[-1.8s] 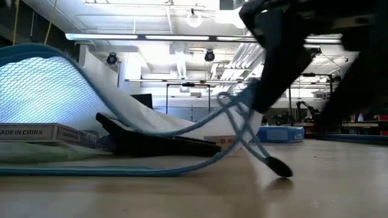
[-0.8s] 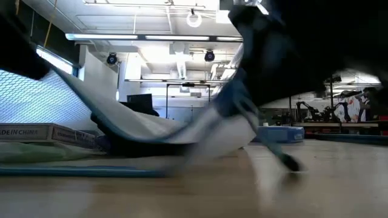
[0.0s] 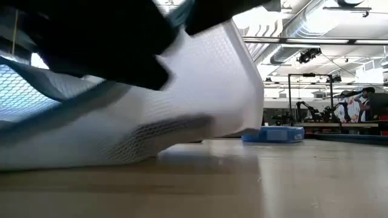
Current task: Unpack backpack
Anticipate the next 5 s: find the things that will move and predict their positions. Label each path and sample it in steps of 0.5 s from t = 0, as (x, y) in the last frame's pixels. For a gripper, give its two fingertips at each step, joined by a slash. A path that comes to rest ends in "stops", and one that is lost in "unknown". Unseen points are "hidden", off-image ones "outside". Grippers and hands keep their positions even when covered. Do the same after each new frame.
white mesh pouch with blue zipper: (136, 104) (136, 108) (136, 109) (143, 122) (149, 135) (161, 141) (176, 141) (191, 142) (196, 144) (195, 146) (194, 147)
black Outdoor Products bag: hidden hidden hidden hidden (99, 122) (99, 122) (99, 122) (99, 122) (93, 122) (84, 121) (77, 120)
black calculator: (155, 136) (152, 140) (144, 140) hidden hidden hidden hidden hidden hidden hidden hidden
left gripper: (162, 88)/(175, 42) (182, 100)/(202, 78) (200, 89)/(213, 81) outside outside outside outside (113, 89)/(118, 87) (110, 94)/(116, 92) (106, 102)/(112, 100) (111, 102)/(118, 99)
right gripper: (186, 29)/(190, 35) (192, 46)/(197, 51) (193, 42)/(198, 47) (237, 83)/(241, 89) (282, 124)/(285, 130) (313, 133)/(319, 140) (336, 120)/(346, 127) (359, 107)/(374, 114) (345, 100)/(374, 115) (305, 98)/(357, 125) (269, 99)/(332, 139)

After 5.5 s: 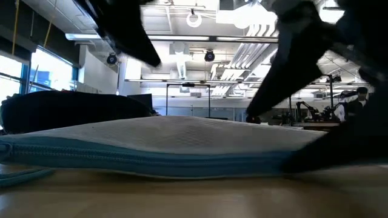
white mesh pouch with blue zipper: (194, 147) (194, 142) (219, 116) (262, 76) (261, 27) (261, 16) hidden hidden hidden hidden hidden
black Outdoor Products bag: (78, 120) (82, 120) (84, 120) (85, 119) (85, 119) (97, 114) (194, 109) (194, 109) (194, 109) (193, 109) (186, 109)
left gripper: (155, 67)/(160, 63) (163, 108)/(171, 105) (150, 106)/(158, 103) (123, 76)/(129, 73) (121, 90)/(125, 88) (124, 70)/(136, 67) outside outside outside outside outside
right gripper: (247, 115)/(282, 170) (230, 119)/(249, 167) (263, 88)/(275, 124) (328, 31)/(340, 53) outside outside outside outside outside outside outside

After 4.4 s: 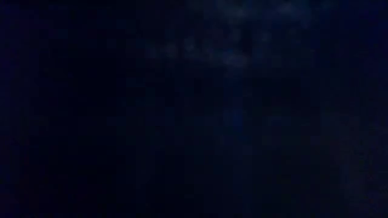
white mesh pouch with blue zipper: hidden hidden hidden hidden (35, 11) (99, 51) (118, 67) (131, 70) (148, 85) hidden hidden
black Outdoor Products bag: (194, 109) (187, 109) (183, 109) (168, 111) (150, 113) (156, 118) (171, 117) (183, 120) (193, 127) (209, 122) (229, 108)
light green plastic roll: hidden hidden hidden hidden (28, 10) (87, 49) (87, 65) hidden hidden hidden hidden
left gripper: outside outside outside outside outside outside outside outside (159, 121)/(170, 115) (150, 106)/(160, 100) (135, 82)/(143, 76)
right gripper: outside outside outside outside outside (170, 49)/(175, 55) (165, 59)/(169, 65) (170, 60)/(174, 66) (178, 72)/(183, 78) outside outside

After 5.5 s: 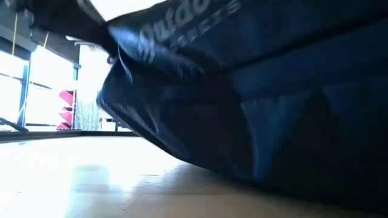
black Outdoor Products bag: (249, 94) (200, 97) (196, 97) (194, 100) (197, 109) (203, 117) (215, 121) (200, 112) (194, 104) stops
left gripper: (120, 58)/(126, 51) (76, 39)/(82, 33) outside outside outside (76, 105)/(85, 102) (88, 112)/(97, 109) outside outside outside outside
right gripper: outside (273, 91)/(285, 103) (250, 95)/(270, 107) (236, 97)/(261, 109) (230, 104)/(264, 117) (224, 113)/(267, 125) (224, 115)/(267, 127) outside outside outside outside

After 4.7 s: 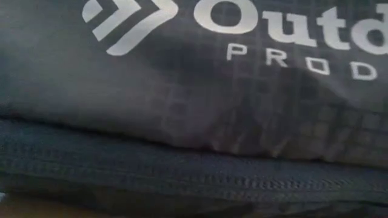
black Outdoor Products bag: (194, 103) (194, 102) (194, 100) (203, 100) (194, 103) (177, 104) (171, 101) (172, 101) (169, 100) (142, 104) (102, 109)
left gripper: outside outside outside (106, 64)/(115, 61) (88, 71)/(97, 68) (59, 82)/(68, 79) (41, 83)/(50, 80) (39, 76)/(48, 73) (39, 76)/(48, 73) outside outside
right gripper: outside outside outside (255, 97)/(285, 109) (249, 111)/(291, 127) (214, 78)/(249, 94) (187, 44)/(208, 54) (191, 69)/(240, 85) (182, 48)/(234, 68) (202, 106)/(238, 127) (172, 123)/(191, 134)

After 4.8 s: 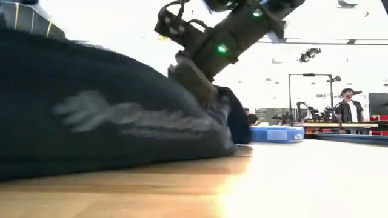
black Outdoor Products bag: (106, 109) (95, 109) (84, 110) (73, 110) (67, 113) (64, 115) stops
blue first aid kit: (273, 134) (273, 134) (273, 134) (273, 134) (273, 134) (273, 134) (269, 134) (248, 137) (244, 138) (248, 138) (244, 124)
left gripper: outside outside outside outside outside outside (127, 24)/(142, 15) (200, 82)/(208, 79) (202, 126)/(207, 122) (202, 149)/(207, 145) (168, 101)/(174, 97)
right gripper: (173, 124)/(194, 136) (170, 120)/(185, 130) (168, 117)/(177, 125) (165, 113)/(168, 119) (237, 91)/(240, 93) (287, 90)/(290, 90) (268, 127)/(274, 127) (256, 100)/(261, 102) (259, 112)/(275, 118) (258, 120)/(288, 127) (252, 106)/(277, 106)

